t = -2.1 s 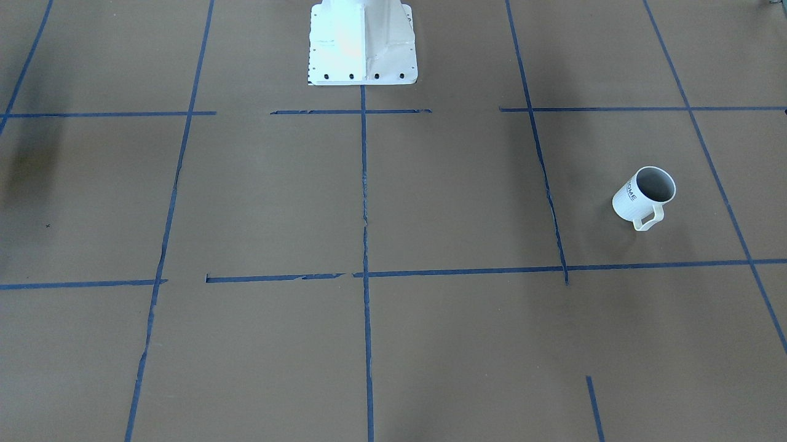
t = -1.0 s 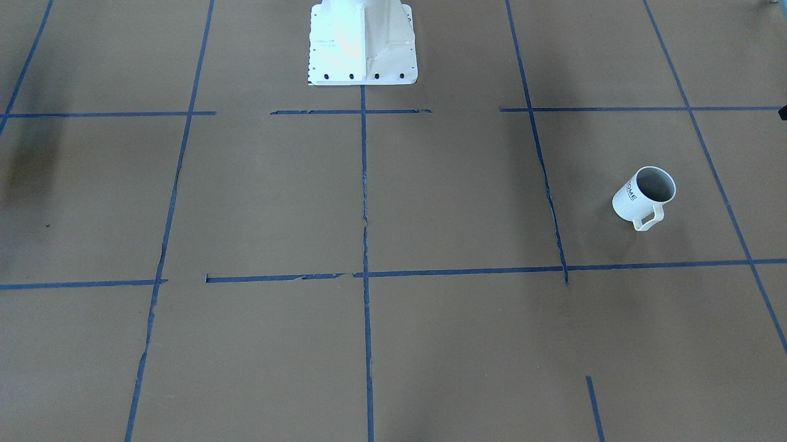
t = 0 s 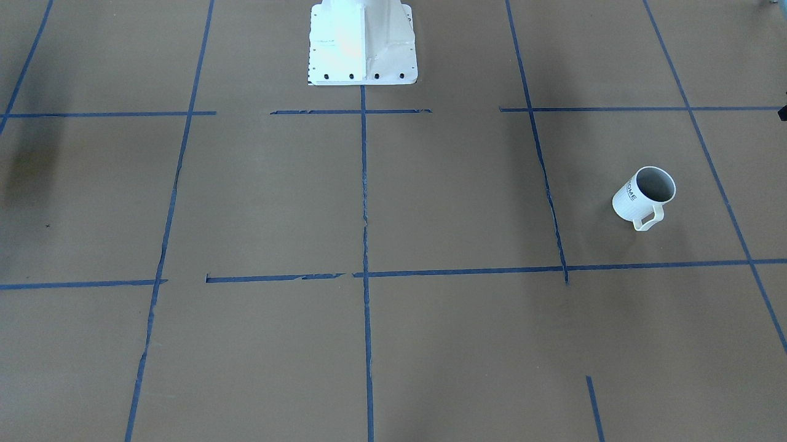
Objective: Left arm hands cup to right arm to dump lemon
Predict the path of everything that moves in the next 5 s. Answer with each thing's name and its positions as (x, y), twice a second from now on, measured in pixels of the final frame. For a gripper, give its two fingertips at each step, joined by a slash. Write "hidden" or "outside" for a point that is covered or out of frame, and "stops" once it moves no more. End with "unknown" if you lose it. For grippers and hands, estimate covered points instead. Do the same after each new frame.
white mug: (643, 198) (643, 198) (643, 198) (643, 198) (643, 198) (641, 199) (629, 207) (618, 215) (569, 218) (467, 213) (364, 208)
robot's left gripper: outside outside outside/(751, 133) (740, 168)/(699, 168) (703, 176)/(663, 178) (695, 186)/(658, 187) (680, 194)/(667, 194) (661, 210)/(659, 210) (573, 221)/(571, 221) (461, 207)/(460, 208) (387, 207)/(385, 208)
robot's right gripper: outside outside outside outside outside outside outside outside (50, 221)/outside (126, 213)/(73, 242) (195, 191)/(147, 221)

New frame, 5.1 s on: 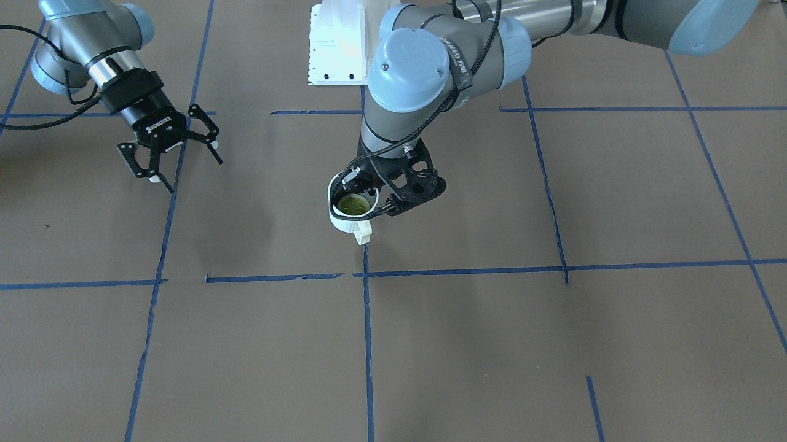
white mug: (353, 207) (319, 191) (293, 177) (287, 168) (281, 161) (276, 158) (236, 159) (178, 161) (118, 163) (42, 165) (1, 166)
yellow lemon: (354, 207) (321, 189) (296, 173) (289, 164) (283, 157) (278, 154) hidden hidden hidden hidden hidden
robot's left gripper: (379, 206)/(377, 207) (332, 188)/(330, 189) (311, 171)/(309, 172) (303, 163)/(301, 163) (297, 156)/(295, 157) (292, 151)/(289, 152) (297, 144)/(276, 150) (326, 144)/(273, 159) (342, 154)/(291, 171) (347, 158)/(297, 176) (348, 161)/(298, 178)
robot's right gripper: (204, 188)/(157, 218) (277, 162)/(235, 191) (292, 161)/(250, 188) (298, 162)/(256, 189) (298, 163)/(256, 189) (295, 168)/(255, 192) (287, 176)/(248, 197) (245, 189)/(203, 207) (149, 194)/(100, 211) (46, 201)/(9, 222) outside

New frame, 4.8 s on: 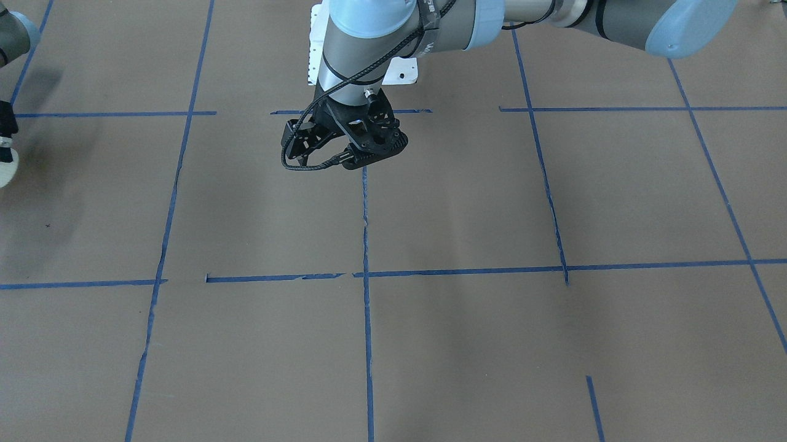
robot's left gripper: (348, 160)/(298, 177) (348, 161)/(298, 179) (349, 163)/(299, 180) (350, 163)/(299, 181) (349, 163)/(299, 181) (351, 167)/(301, 184) (351, 167)/(301, 185) (353, 172)/(303, 190) (355, 174)/(305, 192) (357, 176)/(308, 194) (361, 177)/(311, 195)

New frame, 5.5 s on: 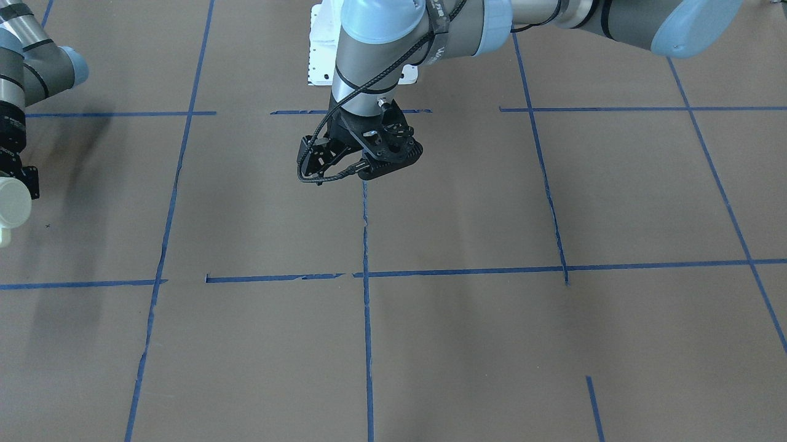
white mug: (5, 207) (101, 217) (188, 219) (257, 206) (305, 196) (312, 193) (318, 190) (320, 187) stops
robot's left gripper: (364, 178)/(315, 196) (371, 180)/(322, 198) (376, 186)/(326, 203) (370, 186)/(319, 203) (363, 185)/(313, 202) (356, 183)/(312, 197) (350, 185)/(317, 196) (351, 185)/(320, 195) (346, 188)/(326, 194) (337, 190)/(334, 191) (336, 186)/(332, 187)
robot's right gripper: outside (80, 257)/(69, 274) (219, 250)/(178, 267) (301, 232)/(256, 244) (330, 219)/(286, 229) (337, 215)/(293, 224) (341, 210)/(297, 220) (342, 205)/(297, 216) (340, 206)/(295, 217) (339, 206)/(290, 217) (328, 213)/(280, 223)

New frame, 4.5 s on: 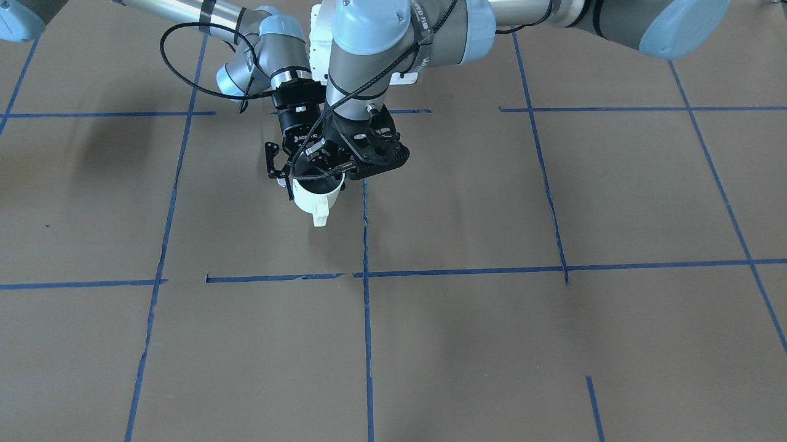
white mug: (318, 188) (323, 184) (372, 181) (474, 179) (601, 179) (640, 179) (649, 178) stops
robot's left gripper: (337, 190)/(334, 191) (336, 186)/(332, 187) (404, 183)/(402, 183) (547, 178)/(544, 178) (643, 180)/(640, 180) (676, 180)/(674, 180) (681, 176)/(676, 176) (694, 176)/(674, 178) (765, 166)/(726, 168) outside/(780, 146) outside
robot's right gripper: (339, 206)/(290, 217) (328, 213)/(281, 223) (319, 231)/(270, 242) (267, 279)/(212, 295) (143, 302)/(81, 327) (73, 290)/(11, 318) (67, 283)/(5, 310) (56, 281)/outside outside outside outside

